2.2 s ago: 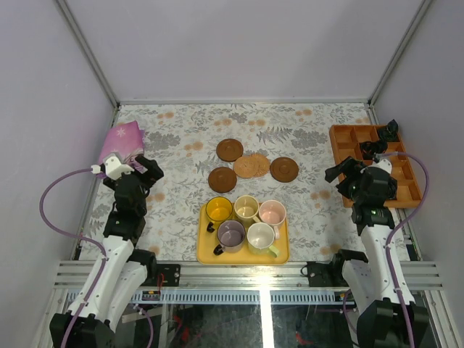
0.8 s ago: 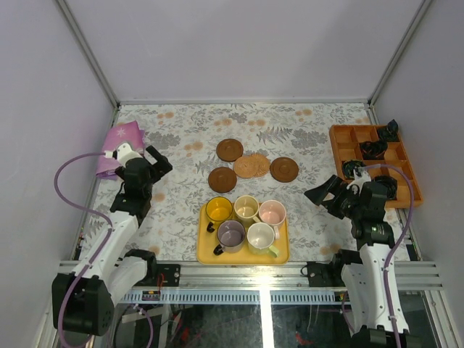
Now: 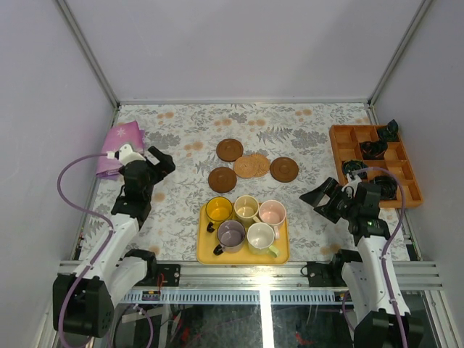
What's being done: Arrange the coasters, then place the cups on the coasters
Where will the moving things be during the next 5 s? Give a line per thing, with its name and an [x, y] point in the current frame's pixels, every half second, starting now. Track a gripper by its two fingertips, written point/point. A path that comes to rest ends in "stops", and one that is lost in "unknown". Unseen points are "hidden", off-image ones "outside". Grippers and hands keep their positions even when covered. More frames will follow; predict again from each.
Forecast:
dark brown wooden coaster: [222, 179] [222, 179] [222, 179] [222, 179] [222, 179] [222, 179] [222, 179] [222, 179] [222, 179] [223, 175] [205, 167]
robot's left gripper: [150, 169]/[170, 156] [161, 164]/[182, 154] [169, 162]/[188, 153] [170, 165]/[190, 156] [171, 164]/[191, 156] [172, 160]/[192, 152] [193, 151]/[215, 149] [215, 166]/[215, 166] [224, 172]/[225, 173] [225, 172]/[225, 172] [202, 162]/[203, 162]
robot's right gripper: [301, 197]/[314, 207] [315, 165]/[326, 170] [295, 160]/[307, 163] [275, 150]/[293, 155] [275, 119]/[291, 123] [311, 102]/[324, 115] [293, 137]/[298, 138] [287, 155]/[290, 155] [287, 170]/[289, 170] [282, 171]/[285, 171] [285, 162]/[288, 162]

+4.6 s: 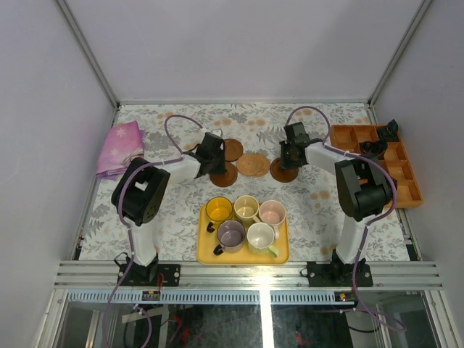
dark brown wooden coaster: [223, 174] [198, 164] [197, 162] [196, 162] [196, 162] [196, 162] [196, 162] [192, 163] stops
dark brown wooden coaster: [230, 149] [230, 149] [230, 149] [230, 149] [229, 150] [227, 153] [223, 157] [220, 158] [220, 158] [225, 167] [229, 171]
dark brown wooden coaster: [284, 170] [288, 163] [293, 160] stops
robot's left gripper: [222, 170]/[222, 170] [196, 160]/[196, 159] [195, 150]/[195, 150] [211, 138]/[229, 136] [224, 145]/[239, 143] [222, 153]/[237, 150] [219, 158]/[235, 155] [218, 161]/[234, 157] [218, 161]/[234, 157] [225, 166]/[236, 164] [232, 169]/[245, 168]
robot's right gripper: [281, 168]/[284, 168] [288, 159]/[290, 159] [296, 152]/[299, 152] [263, 148]/[284, 147] [252, 159]/[272, 157] [246, 157]/[264, 154] [250, 165]/[265, 161] [259, 163]/[260, 163] [262, 158]/[262, 158] [264, 160]/[264, 160] [264, 162]/[264, 162]

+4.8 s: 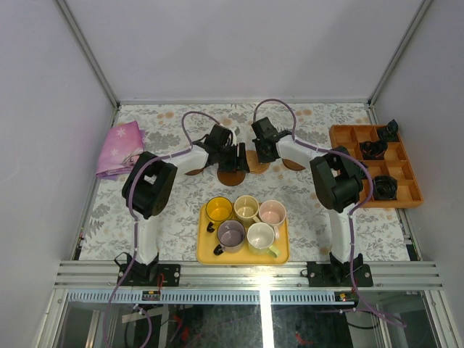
dark brown wooden coaster: [192, 163] [192, 163] [182, 162] stops
dark brown wooden coaster: [231, 173] [223, 168] [210, 157] stops
light woven coaster: [251, 161] [247, 159] [246, 159] [247, 159] [248, 159] [248, 159] [247, 159] [246, 159] [245, 158] [240, 155] [241, 156]
light woven coaster: [257, 162] [257, 162] [257, 162] [257, 162] [258, 162] [261, 161] [264, 159] [268, 158] stops
robot's left gripper: [234, 170]/[247, 170] [219, 163]/[231, 160] [209, 153]/[221, 149] [232, 153]/[242, 151] [243, 159]/[251, 156] [241, 159]/[249, 155] [233, 154]/[242, 151] [236, 156]/[245, 152] [242, 159]/[251, 156] [236, 155]/[245, 151] [234, 154]/[243, 149]
robot's right gripper: [265, 161]/[265, 161] [264, 162]/[264, 162] [263, 163]/[263, 163] [262, 163]/[262, 163] [263, 162]/[263, 162] [274, 158]/[274, 158] [279, 154]/[279, 154] [276, 155]/[276, 155] [275, 155]/[275, 155] [276, 151]/[276, 151] [292, 147]/[292, 147]

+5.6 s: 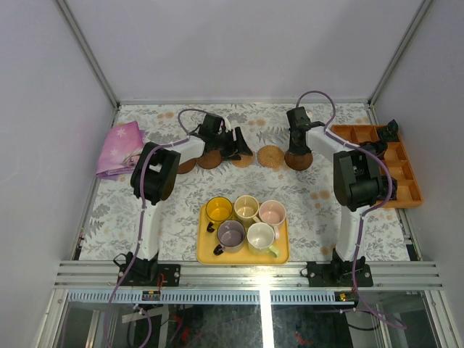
robot's left gripper: [239, 157]/[249, 152] [237, 154]/[250, 149] [228, 154]/[241, 148] [208, 150]/[222, 144] [192, 155]/[194, 154] [179, 162]/[179, 162] [176, 157]/[176, 157] [172, 154]/[172, 154] [175, 150]/[177, 149] [178, 146]/[180, 144] [187, 151]/[199, 144]
robot's right gripper: [298, 154]/[298, 154] [302, 155]/[302, 155] [302, 154]/[302, 154] [306, 153]/[306, 153] [305, 147]/[305, 147] [300, 145]/[300, 145] [297, 146]/[297, 146] [297, 146]/[297, 146] [297, 146]/[297, 146] [293, 145]/[303, 146] [295, 149]/[309, 150]

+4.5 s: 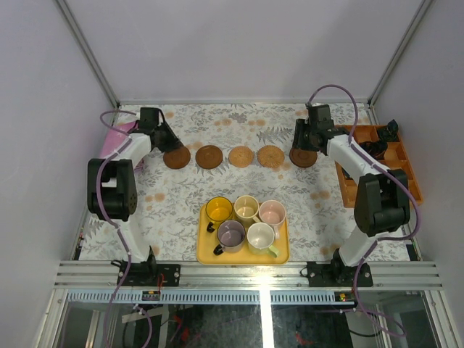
robot's left gripper: [178, 146]/[181, 144] [187, 151]/[199, 144] [183, 159]/[200, 152] [181, 162]/[200, 154] [182, 162]/[201, 155] [182, 163]/[201, 156] stops
robot's right gripper: [293, 145]/[304, 146] [295, 150]/[309, 151] [299, 156]/[313, 157] [289, 188]/[304, 187] [284, 213]/[302, 212] [280, 220]/[295, 219] [273, 229]/[288, 226] [277, 232]/[290, 229] [282, 232]/[294, 228] [282, 232]/[289, 230] [283, 230]/[285, 229]

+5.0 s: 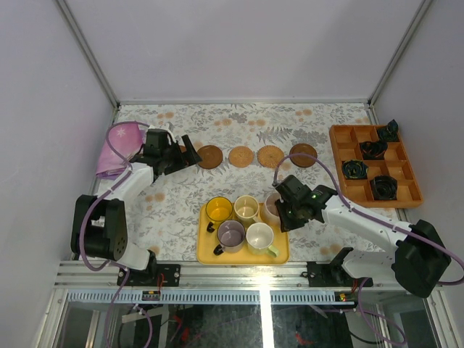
pink cup: [276, 209] [277, 188] [283, 153] [305, 139] [310, 143] [307, 146] stops
robot's left gripper: [182, 167]/[201, 159] [182, 167]/[201, 159] [183, 163]/[202, 155] [183, 158]/[202, 149] [186, 152]/[204, 143] [186, 150]/[205, 142] [186, 150]/[205, 142] [186, 150]/[205, 142] [186, 150]/[205, 142] [186, 150]/[205, 142] [186, 154]/[204, 146]
robot's right gripper: [283, 229]/[285, 229] [283, 209]/[285, 208] [288, 171]/[290, 170] [307, 157]/[309, 156] [310, 158]/[313, 158] [307, 162]/[309, 162] [307, 164]/[309, 164] [306, 165]/[308, 165] [304, 163]/[313, 164] [306, 157]/[319, 158] [291, 185]/[308, 183]

